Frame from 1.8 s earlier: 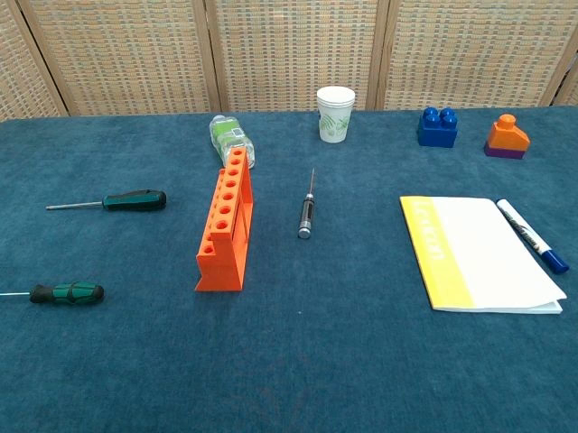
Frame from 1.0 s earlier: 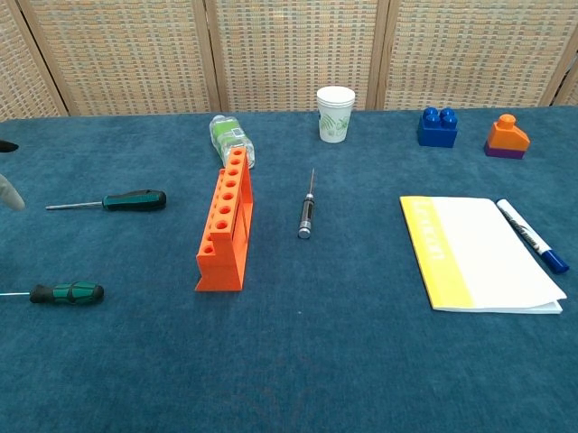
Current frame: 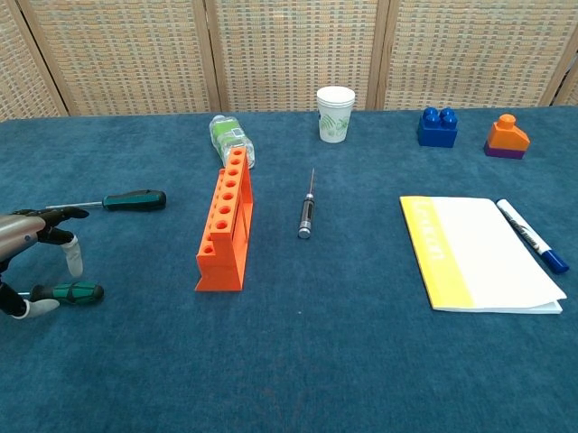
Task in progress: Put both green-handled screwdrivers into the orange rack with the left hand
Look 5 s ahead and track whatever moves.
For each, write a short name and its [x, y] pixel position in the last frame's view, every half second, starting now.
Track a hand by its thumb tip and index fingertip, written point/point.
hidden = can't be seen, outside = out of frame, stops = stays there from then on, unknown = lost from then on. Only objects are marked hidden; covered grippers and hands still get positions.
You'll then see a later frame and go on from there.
green and black screwdriver with contoured handle: [51, 293] [51, 294] [52, 284] [55, 220] [98, 110] [169, 86] [194, 103] [205, 116] [212, 137] [219, 165] [219, 190]
left robot hand: [58, 303]/[77, 274] [65, 305]/[80, 280] [72, 295]/[82, 272] [67, 224]/[77, 197] [91, 89]/[105, 61] [164, 54]/[174, 28] [196, 79]/[200, 52] [207, 92]/[210, 65] [215, 111]/[218, 83] [223, 141]/[225, 110] [224, 170]/[225, 140]

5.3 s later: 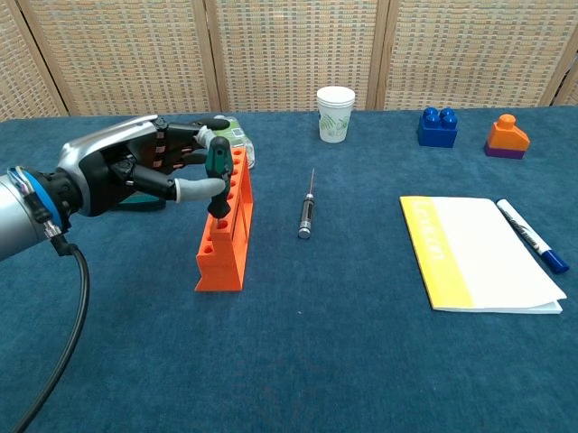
green and black screwdriver with ribbed handle: [114, 202] [114, 202] [114, 202] [114, 202] [114, 202] [114, 202] [114, 202] [114, 202] [114, 200] [118, 188] [131, 145]
left robot hand: [224, 186]/[225, 157] [225, 199]/[226, 169] [221, 198]/[239, 147] [162, 151]/[177, 59] [81, 143]/[94, 69] [112, 196]/[125, 158] [130, 206]/[139, 178] [141, 210]/[149, 186] [145, 206]/[153, 188] [147, 187]/[155, 172] [143, 129]/[150, 111]

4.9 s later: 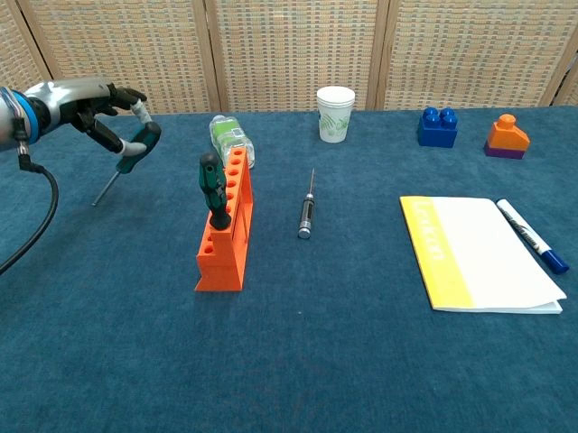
green and black screwdriver with ribbed handle: [129, 160] [137, 87] [184, 72] [217, 69] [223, 76] [224, 96] [229, 140] [230, 158] stops
left robot hand: [145, 147]/[152, 129] [131, 58]/[144, 37] [171, 28]/[188, 11] [211, 25]/[228, 13] [219, 36]/[234, 23] [220, 59]/[235, 47] [226, 107]/[241, 94] [228, 127]/[242, 115] [223, 131]/[238, 119] [215, 129]/[236, 100] [200, 120]/[221, 51]

